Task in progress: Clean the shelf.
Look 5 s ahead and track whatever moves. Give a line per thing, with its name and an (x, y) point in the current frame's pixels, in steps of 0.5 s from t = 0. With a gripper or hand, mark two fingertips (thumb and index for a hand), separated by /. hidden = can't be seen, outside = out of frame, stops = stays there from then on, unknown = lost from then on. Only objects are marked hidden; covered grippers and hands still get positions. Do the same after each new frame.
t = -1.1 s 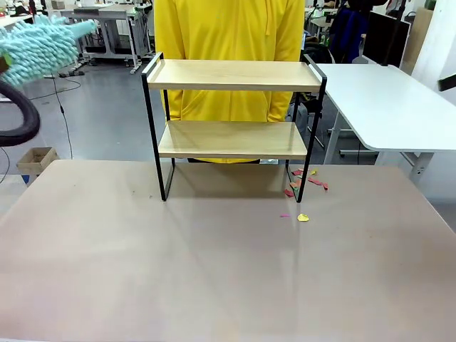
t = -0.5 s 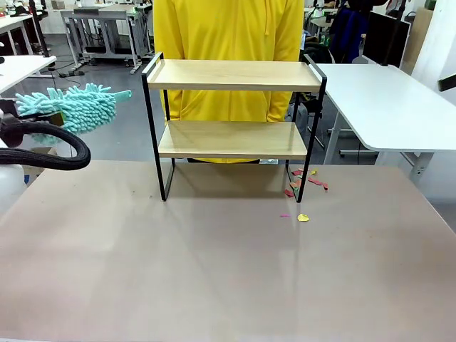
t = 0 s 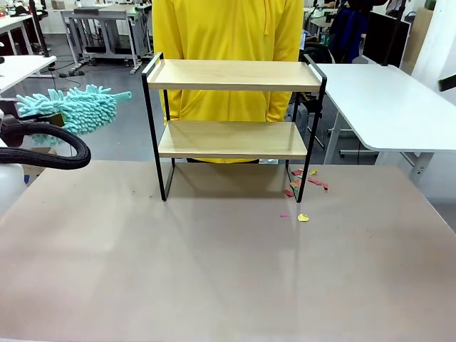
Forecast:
turquoise microfiber duster: (73, 113) (73, 113) (75, 112) (78, 113) (90, 117) (88, 117) (88, 115) (91, 115) (73, 115) (78, 134) hidden
human hand: outside (108, 103)/(114, 124) (120, 92)/(120, 108) (114, 91)/(120, 107) (114, 91)/(124, 106) (115, 92)/(125, 106) (115, 90)/(125, 105) (118, 90)/(127, 105) (106, 95)/(113, 105) (104, 110)/(106, 118) outside
robot's left gripper: (64, 116)/(58, 116) (64, 116)/(58, 116) (64, 116)/(58, 116) (70, 116)/(53, 116) (66, 107)/(41, 109) outside outside outside stops

